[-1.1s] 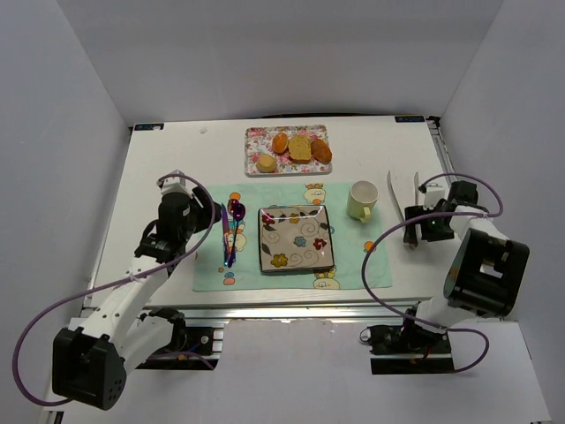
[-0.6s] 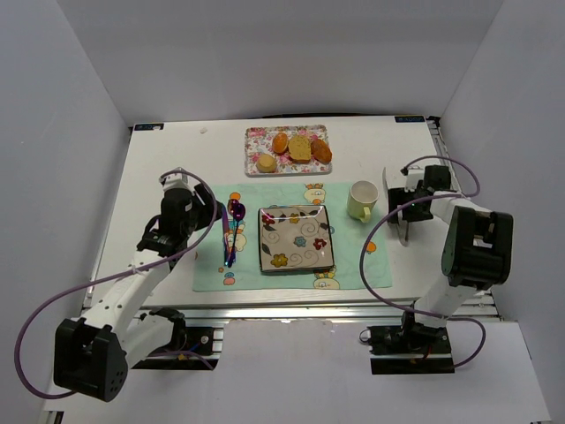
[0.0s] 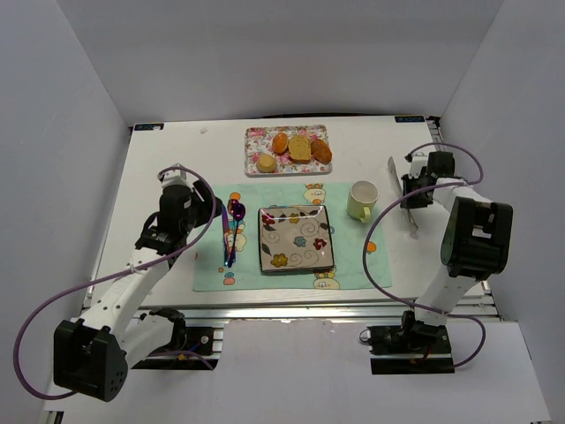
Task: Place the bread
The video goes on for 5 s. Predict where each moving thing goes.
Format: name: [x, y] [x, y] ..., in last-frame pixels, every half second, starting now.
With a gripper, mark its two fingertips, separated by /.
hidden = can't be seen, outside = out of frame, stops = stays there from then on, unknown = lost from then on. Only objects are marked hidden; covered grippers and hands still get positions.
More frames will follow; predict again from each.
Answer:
metal tongs: [403, 192] [352, 130] [322, 155] [318, 159] [317, 161] [321, 164] [331, 203] [333, 222] [331, 196] [338, 153] [337, 153]
yellow bread slice: [299, 148] [299, 148] [299, 149] [298, 149] [298, 149] [298, 148] [294, 188] [296, 222] stops
robot's right gripper: [402, 204]/[404, 204] [351, 145]/[358, 140] [323, 164]/[329, 157] [322, 168]/[328, 158] [326, 169]/[328, 164] [330, 173]/[332, 171] [345, 235]/[346, 231] [339, 234]/[342, 221] [344, 172]/[349, 165] [341, 160]/[349, 153] [341, 160]/[350, 152]

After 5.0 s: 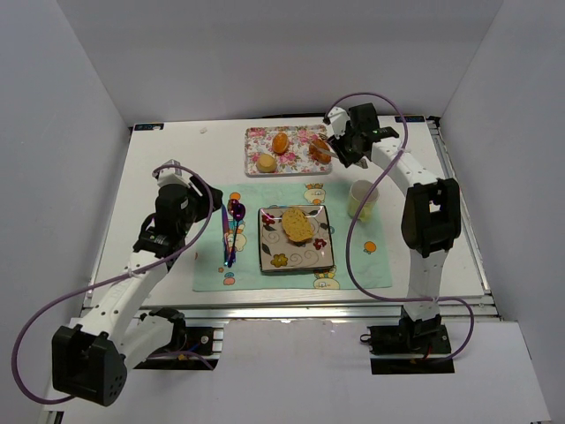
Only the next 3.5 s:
metal tongs: [337, 153] [339, 153] [340, 154] [328, 184] [315, 247] [325, 230] [391, 172] [418, 216]
brown oblong bread: [320, 151] [320, 151] [320, 153] [296, 182] [283, 256] stops
robot's left gripper: [202, 200]/[220, 190] [204, 200]/[221, 191] [204, 199]/[221, 190] [204, 199]/[222, 190] [203, 197]/[220, 187] [203, 196]/[220, 187] [212, 197]/[227, 190] [229, 205]/[243, 199]
robot's right gripper: [341, 161]/[350, 153] [343, 159]/[348, 155] [343, 159]/[347, 156] [325, 236]/[325, 230] [330, 253]/[331, 243] [329, 218]/[329, 217] [419, 197]/[423, 197] [405, 224]/[431, 224]

